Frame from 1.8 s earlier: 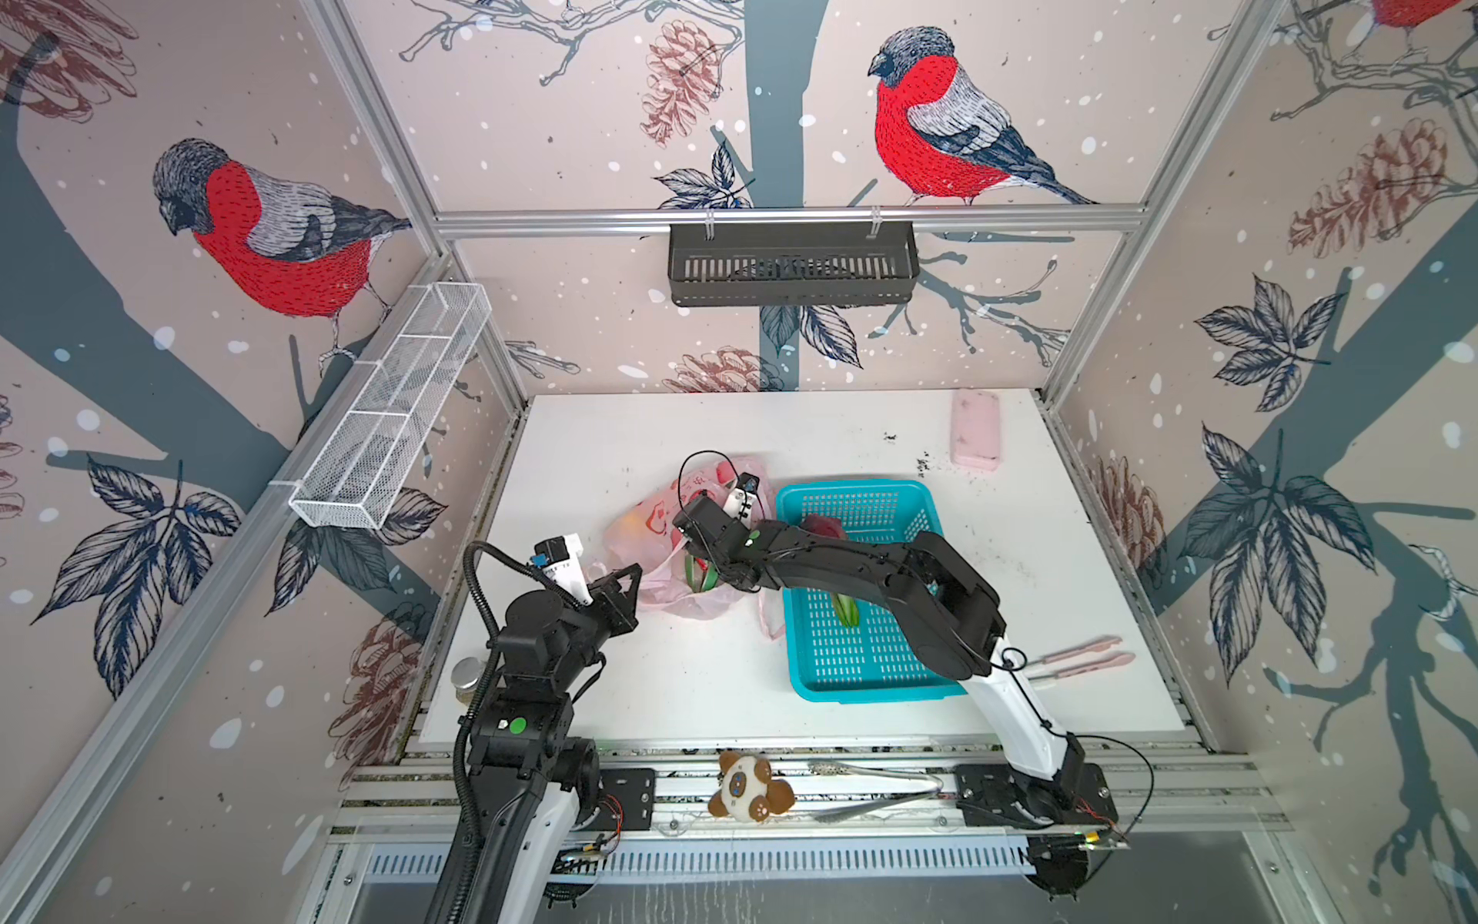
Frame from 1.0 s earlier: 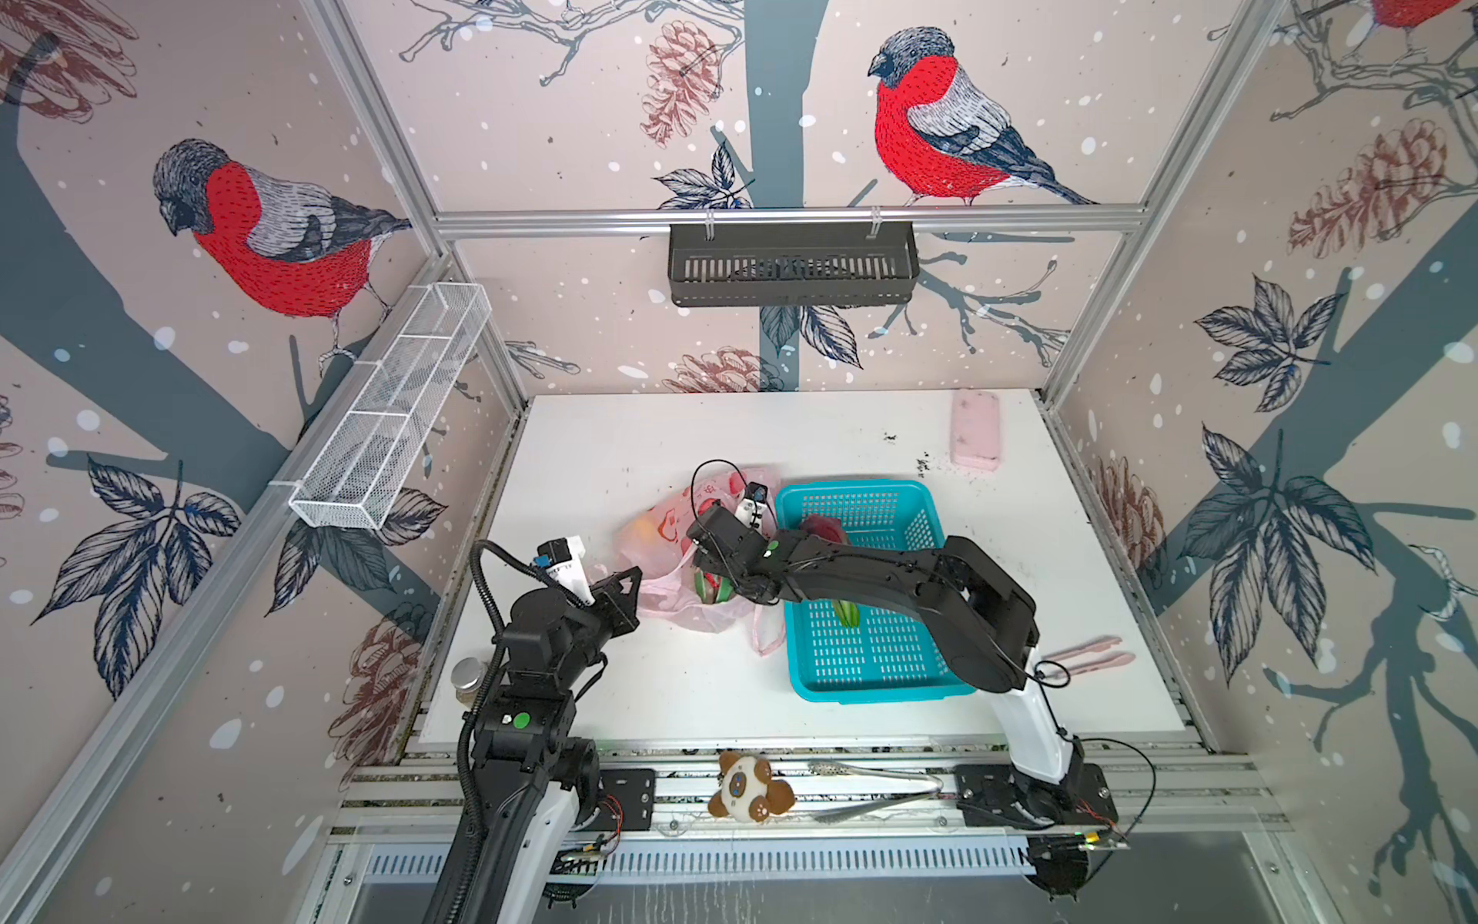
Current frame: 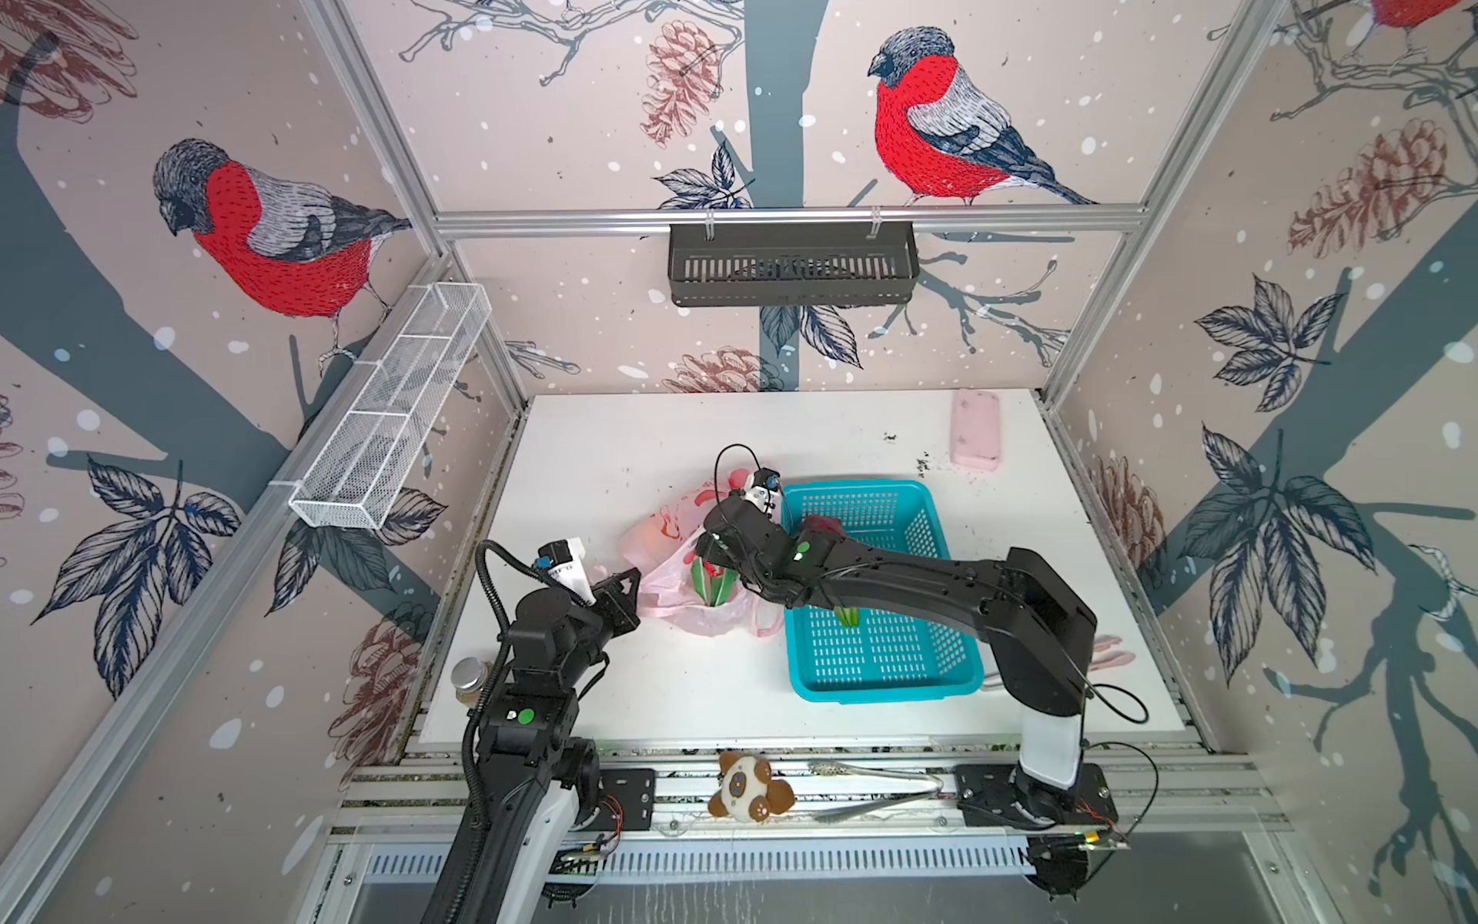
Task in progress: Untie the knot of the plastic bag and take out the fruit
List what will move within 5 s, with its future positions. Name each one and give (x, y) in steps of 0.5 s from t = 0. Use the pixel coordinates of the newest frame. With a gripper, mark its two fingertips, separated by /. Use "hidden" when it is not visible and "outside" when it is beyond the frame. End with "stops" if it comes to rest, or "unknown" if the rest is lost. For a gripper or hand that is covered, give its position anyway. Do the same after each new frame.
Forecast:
pink plastic bag: (704, 561) (704, 561) (702, 565) (699, 569) (695, 571) (695, 573) (693, 582) (691, 588) stops
red dragon fruit with green tips: (718, 552) (721, 543) (717, 548) (713, 552) (707, 554) (702, 557) (697, 561) (693, 563) (688, 565) (684, 553) (680, 533)
robot's left gripper: (636, 571)/(636, 571) (625, 563)/(625, 563) (619, 552)/(619, 552) (607, 518)/(607, 518) (598, 505)/(599, 505) stops
robot's right gripper: (704, 524)/(742, 537) (708, 515)/(746, 528) (694, 519)/(733, 530) (690, 532)/(729, 542) (684, 541)/(723, 549) (670, 544)/(709, 550) (667, 560)/(709, 563) (669, 563)/(713, 562) (671, 570)/(716, 563) (671, 558)/(716, 549) (670, 540)/(715, 531)

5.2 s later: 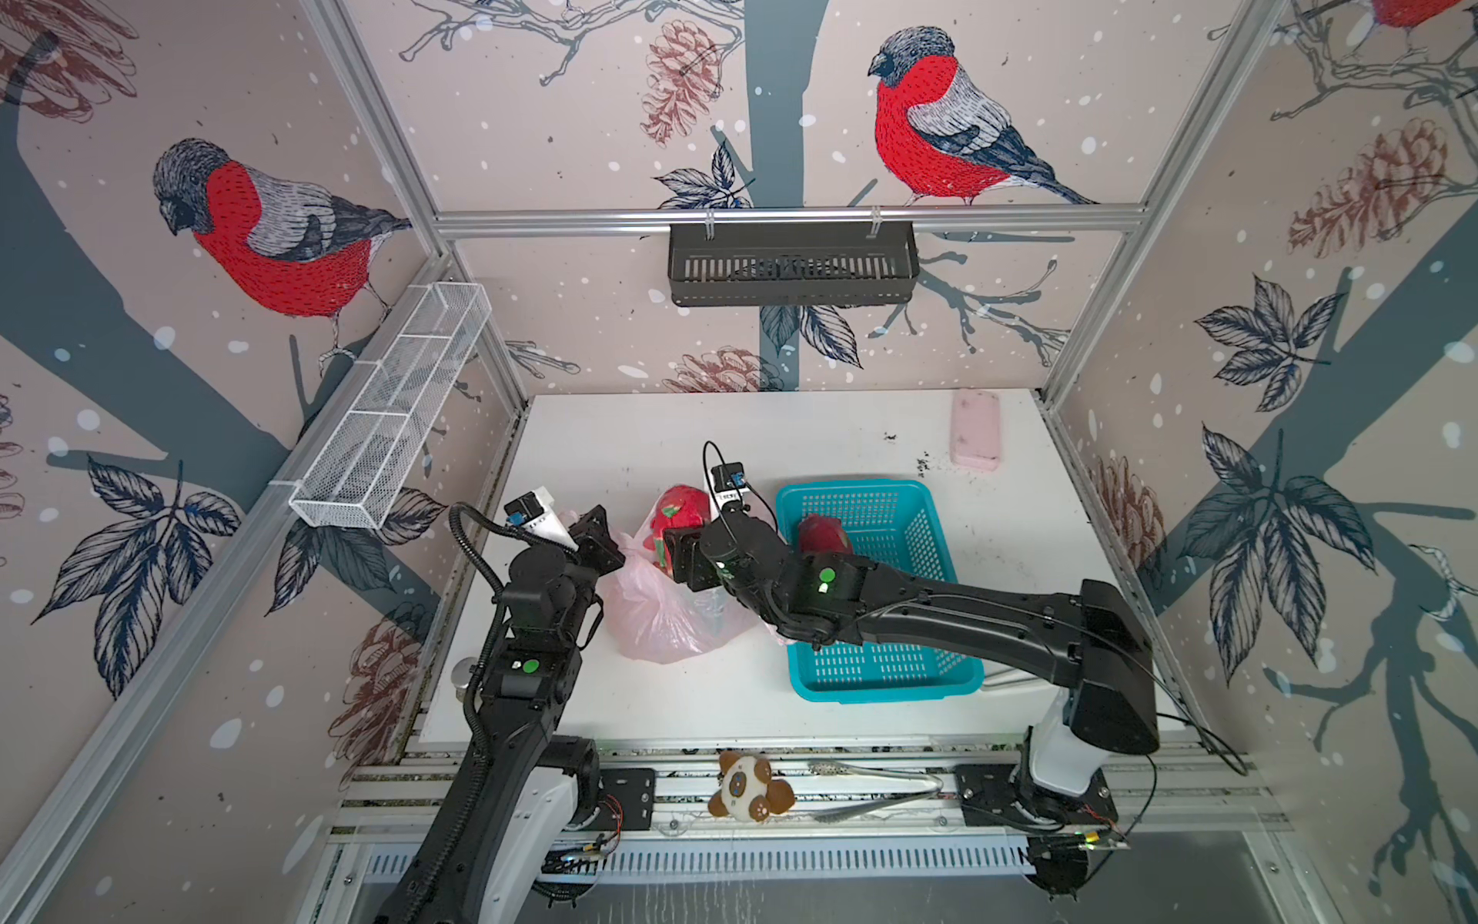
red dragon fruit with green tips: (679, 524) (677, 511) (688, 480) (700, 450) (770, 452) (846, 468) (871, 494) (888, 514) (891, 533) (890, 546) (886, 547)
robot's right gripper: (667, 533)/(713, 524) (661, 516)/(706, 506) (653, 475)/(699, 468) (672, 442)/(719, 437) (761, 437)/(808, 437) (831, 472)/(879, 472) (853, 498)/(900, 499) (875, 511)/(921, 514) (876, 528)/(921, 530) (873, 536)/(915, 538) (868, 539)/(909, 540)

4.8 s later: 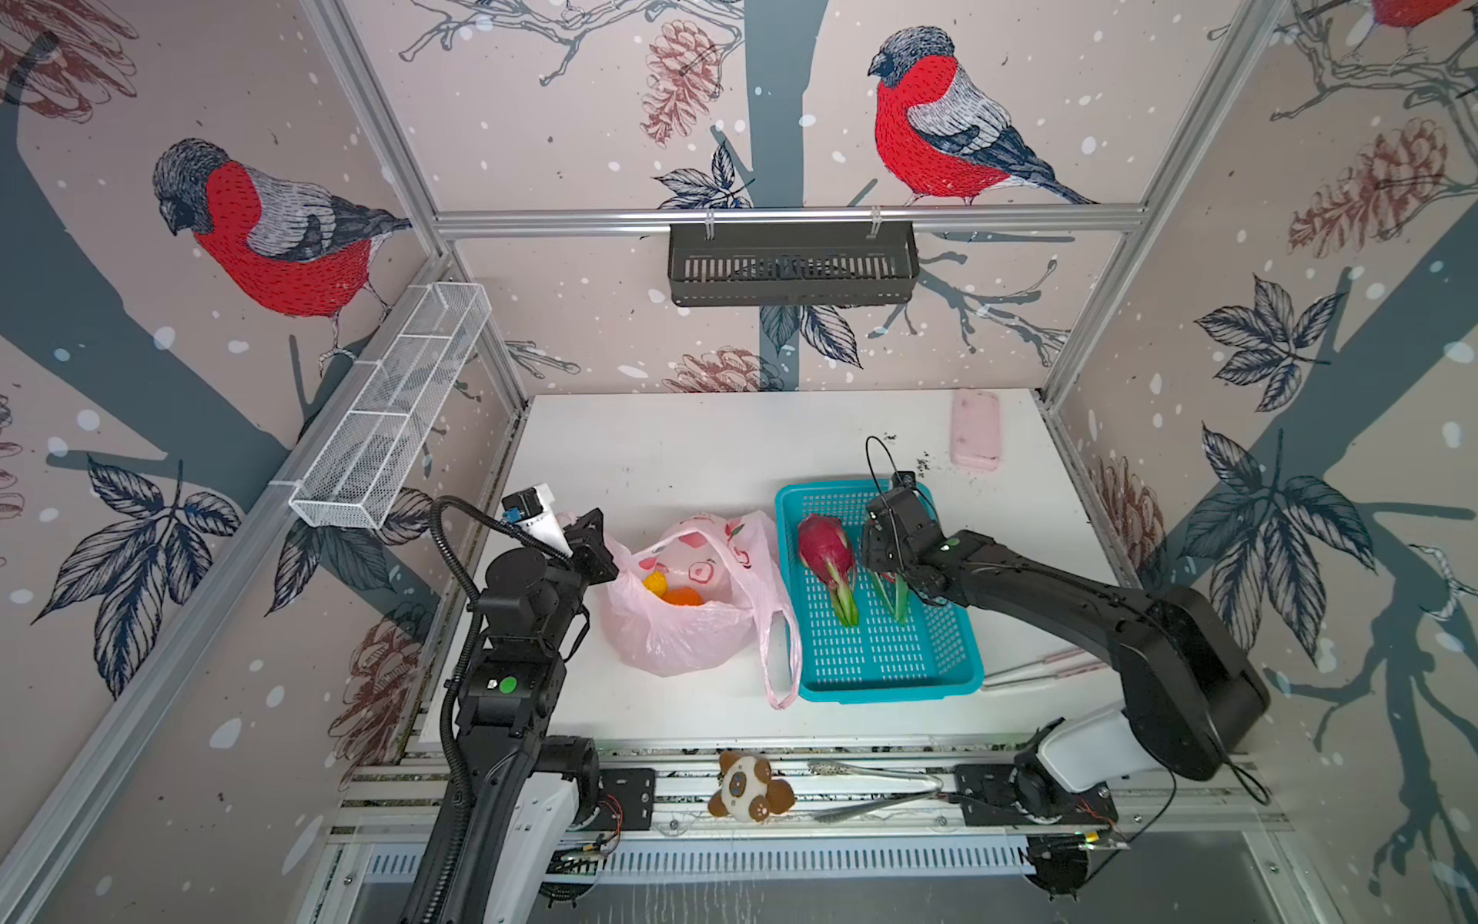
orange fruit: (684, 601) (684, 601) (684, 601) (684, 601) (684, 601) (684, 602) (684, 604) (680, 606) (671, 603) (668, 593) (664, 577)
robot's left gripper: (597, 511)/(597, 511) (595, 512)/(595, 512) (597, 512)/(597, 512) (596, 512)/(596, 512) (595, 512)/(595, 512) (594, 507)/(594, 507) (606, 506)/(606, 506) (614, 529)/(614, 529) (603, 548)/(603, 548) (593, 558)/(594, 558) (600, 568)/(601, 567)
robot's right gripper: (870, 539)/(912, 540) (867, 540)/(908, 541) (865, 537)/(906, 538) (865, 538)/(906, 539) (861, 536)/(911, 538) (861, 520)/(913, 522) (821, 516)/(865, 510) (700, 580)/(732, 559) (663, 650)/(686, 630) (670, 629)/(700, 612) (653, 588)/(698, 581)

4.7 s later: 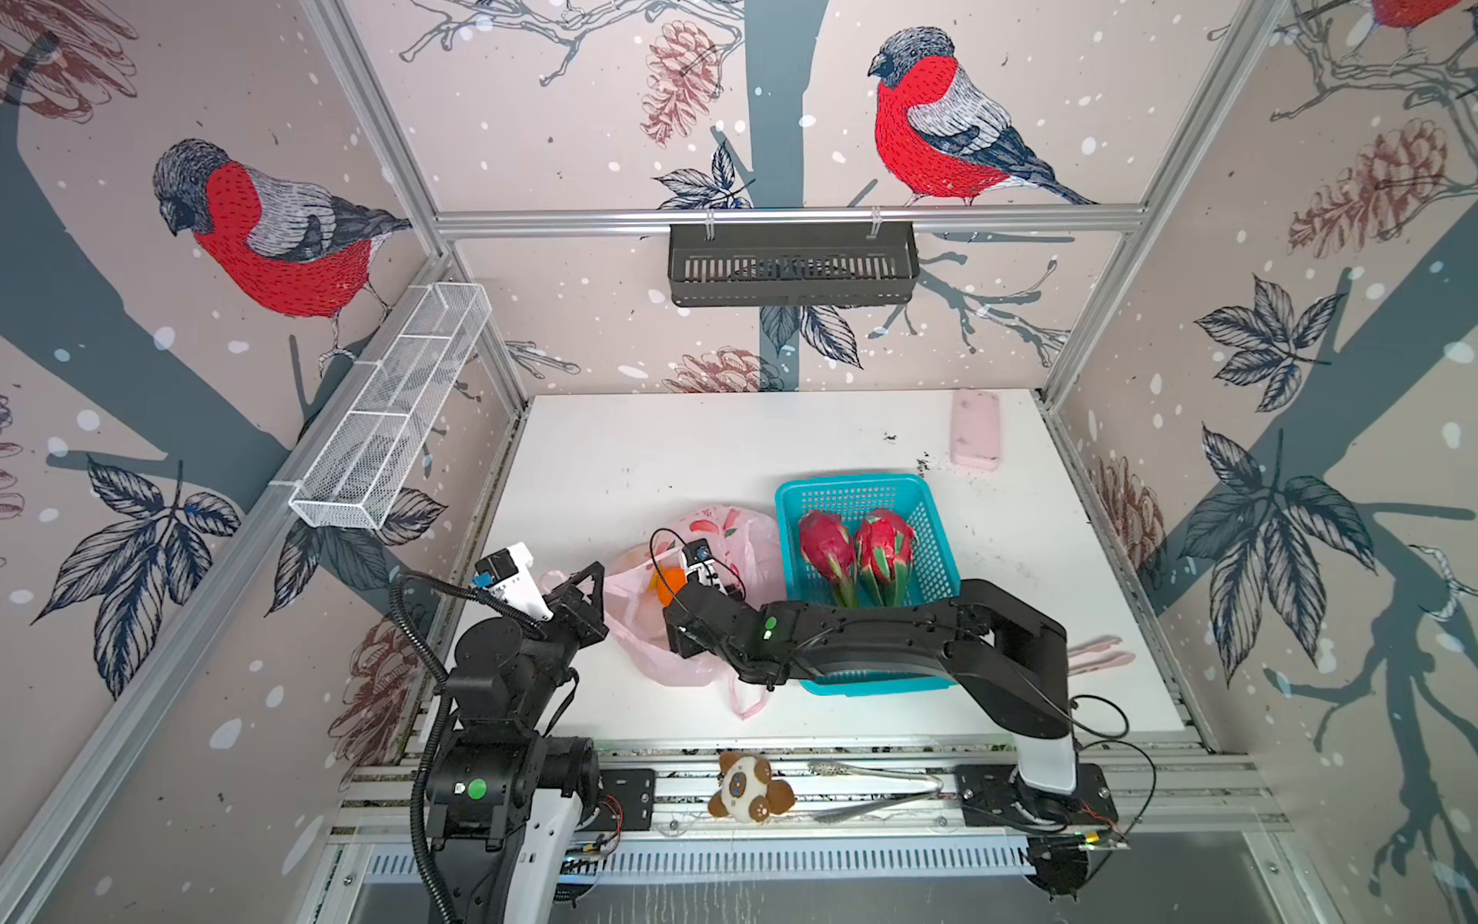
pink plastic bag: (691, 598) (684, 580) (668, 576) (663, 573) (661, 567) (657, 562) (648, 563) (641, 565) stops
orange fruit: (670, 587) (661, 571) (657, 569) (654, 566) (652, 566) (649, 562) hidden hidden hidden hidden hidden
robot's left gripper: (598, 565)/(599, 564) (606, 573)/(607, 573) (613, 584)/(613, 584) (614, 578)/(614, 578) (617, 577)/(617, 577) (621, 578)/(621, 578) (626, 580)/(626, 580) (633, 581)/(633, 581) stops
robot's right gripper: (664, 613)/(703, 599) (643, 576)/(691, 572) (634, 584)/(683, 581) (628, 594)/(678, 586) (643, 574)/(676, 566) (634, 574)/(671, 565) (617, 570)/(657, 563) (606, 576)/(650, 569) (593, 572)/(637, 565) (589, 571)/(627, 565) (602, 567)/(625, 565)

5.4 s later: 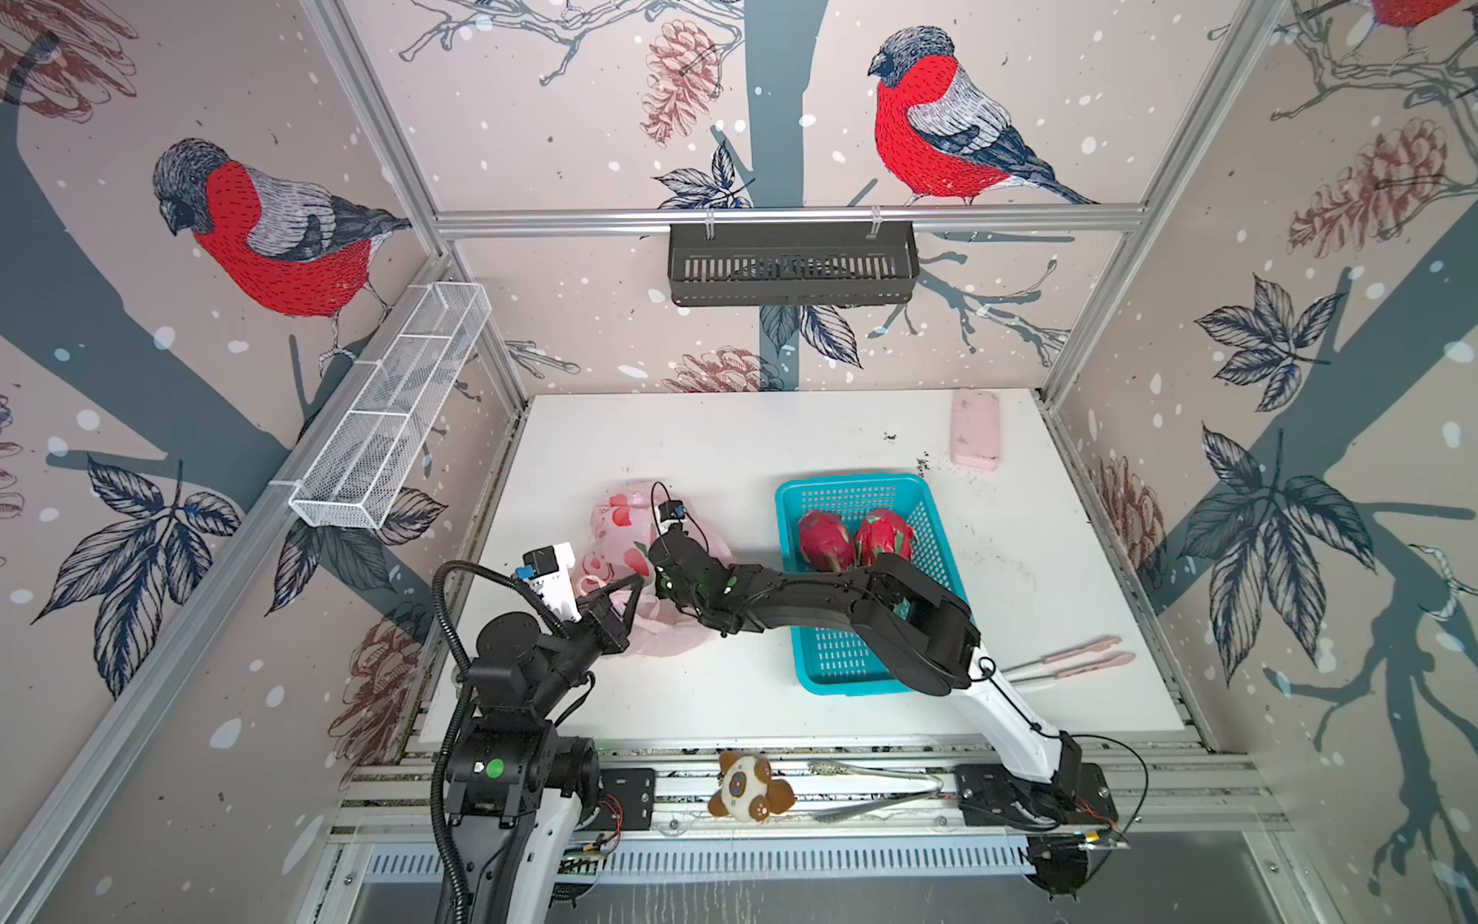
robot's right gripper: (626, 565)/(644, 564) (648, 558)/(666, 557) (660, 550)/(678, 550) (672, 544)/(689, 542) (675, 547)/(691, 545) (668, 574)/(681, 571) (650, 586)/(688, 575) (639, 612)/(682, 595) (667, 600)/(692, 592) (685, 582)/(716, 576) (678, 571)/(708, 565)

